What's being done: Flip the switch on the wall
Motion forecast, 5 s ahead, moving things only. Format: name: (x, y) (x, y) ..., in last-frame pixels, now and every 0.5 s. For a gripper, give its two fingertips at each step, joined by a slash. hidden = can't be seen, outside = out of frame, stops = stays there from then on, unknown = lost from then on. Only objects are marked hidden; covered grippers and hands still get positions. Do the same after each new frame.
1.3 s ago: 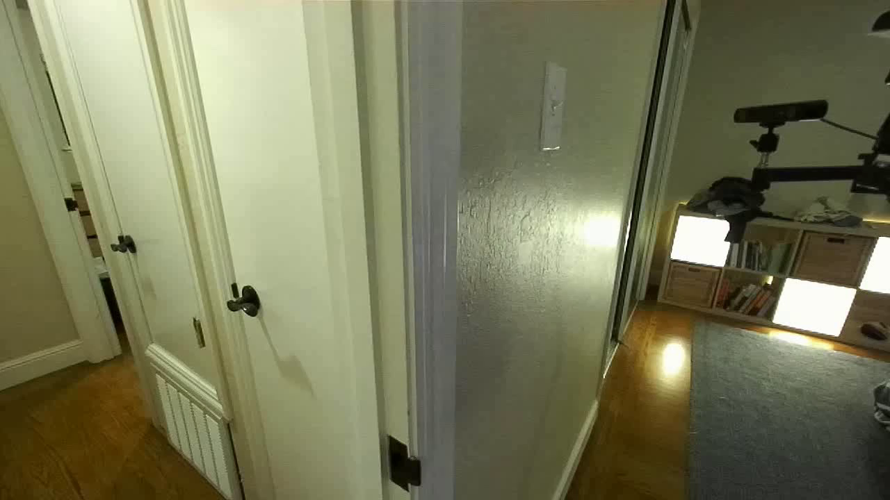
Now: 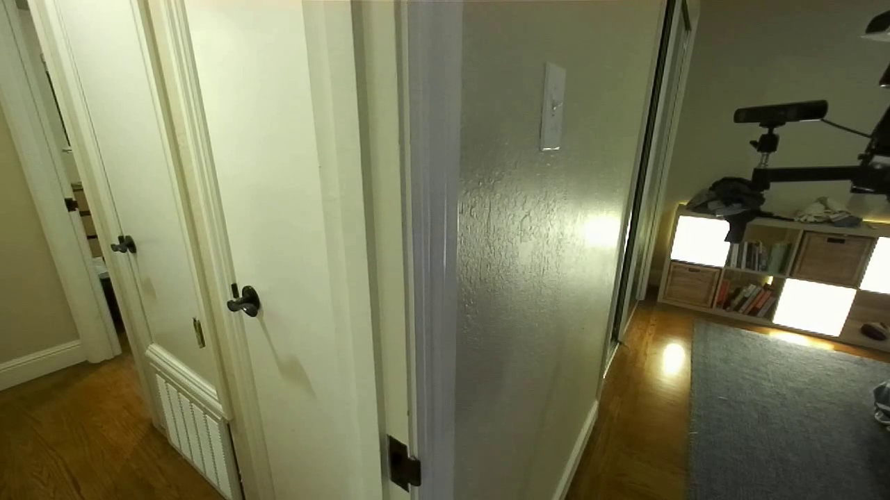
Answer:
black robot gripper: (855, 190)/(851, 186) (813, 192)/(808, 187) (771, 194)/(765, 188) (731, 194)/(724, 187) (722, 174)/(713, 165) (654, 144)/(646, 137) (609, 120)/(602, 113) (578, 99)/(571, 92) (571, 103)/(564, 95) (566, 106)/(559, 98) (568, 118)/(561, 110)

